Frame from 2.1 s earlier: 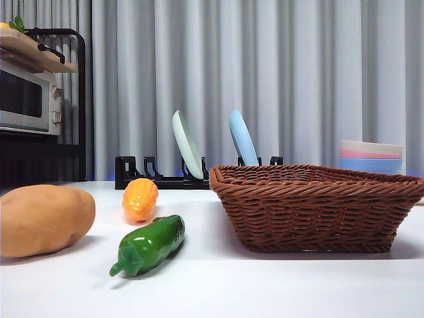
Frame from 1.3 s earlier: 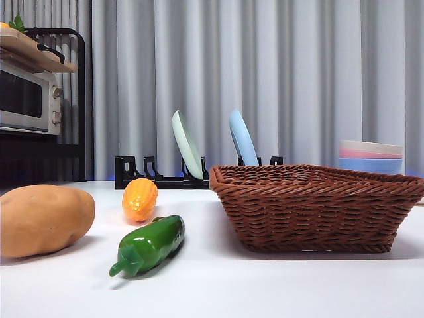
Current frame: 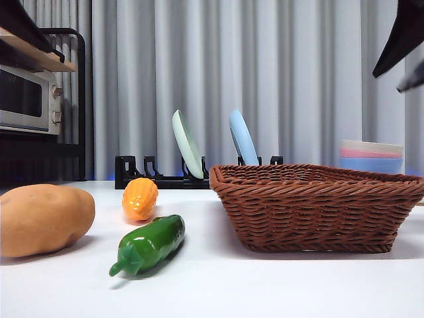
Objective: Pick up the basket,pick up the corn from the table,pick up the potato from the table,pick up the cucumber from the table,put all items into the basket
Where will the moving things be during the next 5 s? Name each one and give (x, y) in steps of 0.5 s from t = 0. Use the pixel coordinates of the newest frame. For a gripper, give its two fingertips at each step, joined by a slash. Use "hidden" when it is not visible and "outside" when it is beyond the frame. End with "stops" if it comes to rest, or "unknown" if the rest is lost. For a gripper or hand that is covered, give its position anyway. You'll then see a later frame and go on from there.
brown wicker basket: (317, 207) (317, 207) (320, 207) (325, 185) (326, 145) (327, 144) (310, 139) (268, 127) (267, 127) (278, 129) (280, 130)
yellow corn cob: (140, 199) (140, 199) (140, 199) (140, 199) (139, 199) (138, 198) (170, 130) (251, 62) (266, 109) (288, 114) (292, 116)
left gripper: (51, 51)/(37, 68) (56, 45)/(32, 72) (57, 46)/(27, 77) (95, 77)/(48, 106) (153, 159)/(107, 172) (156, 193)/(123, 194) (190, 121)/(152, 126) (274, 52)/(229, 64) (295, 91)/(235, 104) outside (66, 158)/(17, 152)
right gripper: (374, 76)/(399, 90) (349, 137)/(393, 156) (344, 174)/(364, 180) (345, 154)/(352, 154) (347, 111)/(355, 110) (348, 109)/(356, 109) (334, 105)/(341, 104) (293, 93)/(300, 94) (293, 92)/(301, 93) (303, 93)/(311, 94) (300, 97)/(308, 97)

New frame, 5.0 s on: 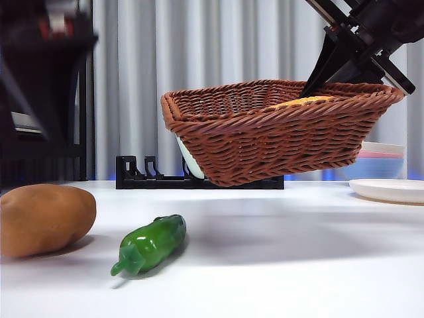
brown wicker basket: (280, 130) (280, 130) (279, 129) (276, 128) (277, 130) (285, 134) (304, 134) (308, 133) (303, 133) (281, 135) (249, 141)
yellow corn cob: (292, 116) (292, 116) (292, 116) (289, 115) (288, 118) (294, 124) (310, 126) (313, 125) (308, 125) (292, 123) (270, 122)
tan potato: (42, 221) (40, 218) (30, 205) hidden (231, 101) (250, 119) (271, 122) (275, 121) (270, 120) (246, 119) (212, 118)
green pepper-shaped vegetable: (150, 245) (150, 245) (150, 245) (150, 245) (150, 245) (150, 245) (150, 245) (147, 245) (139, 242) hidden (184, 90)
left gripper: (66, 156)/(17, 149) (65, 209)/(23, 202) (52, 218)/(21, 202) outside outside outside (170, 112)/(97, 134) (198, 255)/(131, 245) (166, 258)/(131, 241) outside (200, 95)/(174, 89)
right gripper: (300, 97)/(308, 97) (300, 97)/(308, 97) (300, 97)/(308, 96) (298, 95)/(306, 95) (298, 97)/(306, 97) (307, 102)/(315, 101) (327, 103)/(335, 102) (331, 102)/(338, 101) (326, 101)/(333, 101) (304, 101)/(312, 100) (272, 102)/(280, 101)

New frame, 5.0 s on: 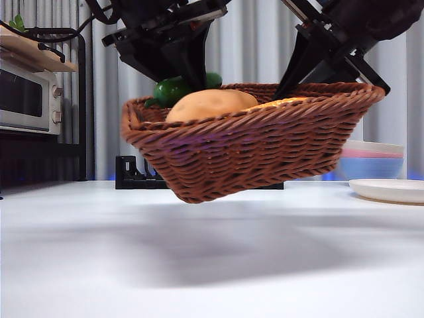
brown wicker basket: (250, 140) (212, 166) (201, 206) stops
yellow corn cob: (272, 121) (224, 153) (213, 197) stops
tan potato: (213, 117) (193, 147) (191, 187) stops
right gripper: (273, 101)/(281, 100) (260, 132)/(269, 134) (264, 175)/(281, 180) (282, 64)/(333, 91) outside (390, 19)/(393, 23) outside outside outside outside outside

